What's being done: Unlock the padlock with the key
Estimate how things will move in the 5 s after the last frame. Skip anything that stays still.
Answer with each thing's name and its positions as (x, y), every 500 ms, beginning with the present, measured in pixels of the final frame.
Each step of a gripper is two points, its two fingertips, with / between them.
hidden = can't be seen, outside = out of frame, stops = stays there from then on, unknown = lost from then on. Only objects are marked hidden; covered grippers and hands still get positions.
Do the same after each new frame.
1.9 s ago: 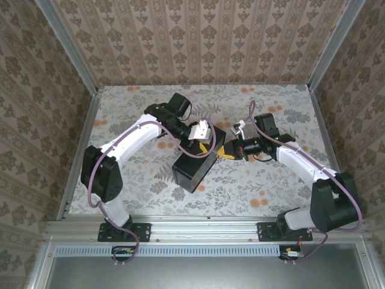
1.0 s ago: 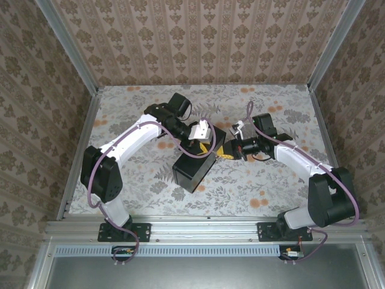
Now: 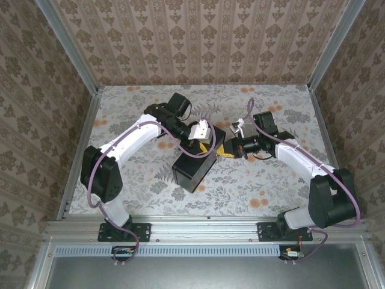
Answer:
small padlock: (218, 156) (218, 156) (217, 155) (216, 155) (214, 154) (215, 153) (213, 151) (213, 150) (213, 149) stops
small key: (220, 158) (220, 158) (220, 158) (218, 158) (216, 157) (216, 155) (214, 154) (214, 154) (214, 154) stops
robot's right gripper: (218, 152)/(218, 152) (218, 152)/(218, 152) (217, 151)/(217, 151) (214, 151)/(214, 151) (212, 150)/(212, 150) (214, 149)/(214, 149) (210, 147)/(210, 147) (209, 144)/(211, 148) (222, 141)/(226, 139) (213, 147)/(216, 137) (210, 150)/(213, 140)

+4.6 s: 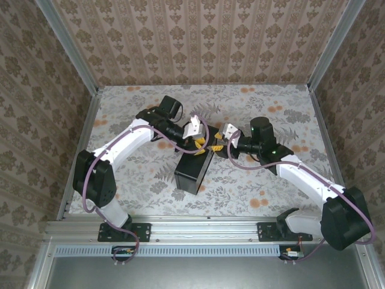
black tin box with Starry Night lid: (197, 158) (196, 158) (194, 158) (194, 158) (195, 158) (195, 158) (194, 157) (194, 156) (194, 154) (192, 151) (191, 148)
small padlock: (211, 149) (210, 149) (210, 149) (207, 149) (200, 149) (201, 150) (199, 148) (198, 146) (199, 144) (198, 140) (197, 138)
robot's left gripper: (205, 145)/(204, 150) (205, 144)/(204, 149) (204, 145)/(203, 150) (207, 142)/(206, 151) (195, 121)/(198, 131) (171, 121)/(178, 124) (169, 120)/(176, 123) (171, 121)/(178, 124) (177, 124)/(183, 128) (182, 128)/(187, 132) (184, 133)/(190, 136)
robot's right gripper: (212, 147)/(215, 137) (210, 151)/(212, 142) (210, 148)/(210, 147) (211, 156)/(213, 148) (209, 152)/(211, 142) (205, 159)/(205, 147) (202, 156)/(202, 145) (203, 149)/(204, 144) (204, 146)/(205, 141) (203, 141)/(204, 137) (201, 134)/(202, 131)

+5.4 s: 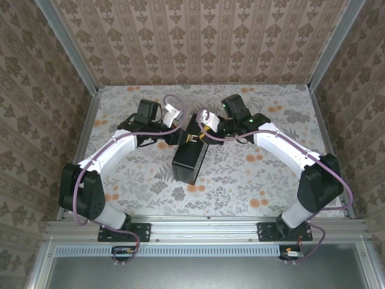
black tin box with Starry Night lid: (192, 149) (192, 149) (194, 149) (192, 145) (193, 142) (199, 141) (202, 140) (206, 142) stops
small padlock: (197, 139) (197, 139) (198, 138) (196, 136) (197, 133) (202, 132) (203, 125) (226, 119) (250, 146) (250, 154) hidden
robot's left gripper: (185, 133)/(190, 137) (180, 132)/(186, 136) (186, 143)/(191, 147) (186, 140)/(191, 143) (178, 143)/(184, 145) (189, 143)/(194, 144) (192, 141)/(195, 142) (193, 142)/(198, 143) (194, 140)/(200, 142) (188, 132)/(195, 134) (192, 138)/(197, 138)
robot's right gripper: (200, 137)/(202, 133) (201, 137)/(201, 136) (202, 138)/(203, 137) (196, 137)/(197, 137) (199, 134)/(200, 135) (206, 135)/(207, 136) (205, 126)/(206, 127) (222, 118)/(223, 118) (260, 140)/(261, 141) (252, 144)/(259, 148) (220, 145)/(220, 145)

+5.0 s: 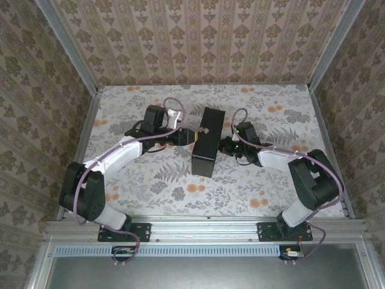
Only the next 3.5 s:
black tin box with Starry Night lid: (208, 142) (185, 135) (185, 135) (186, 135) (186, 135) (182, 137) stops
robot's left gripper: (192, 138)/(197, 138) (179, 132)/(185, 131) (181, 132)/(188, 133) (186, 130)/(193, 131) (186, 126)/(193, 127) (172, 120)/(180, 119) (138, 134)/(158, 133) (118, 140)/(138, 140)
robot's right gripper: (219, 146)/(219, 146) (194, 140)/(194, 140) (210, 144)/(211, 144) (208, 143)/(209, 143) (204, 143)/(205, 144) (206, 147)/(207, 148) (220, 134)/(237, 139) (257, 133)/(278, 134)

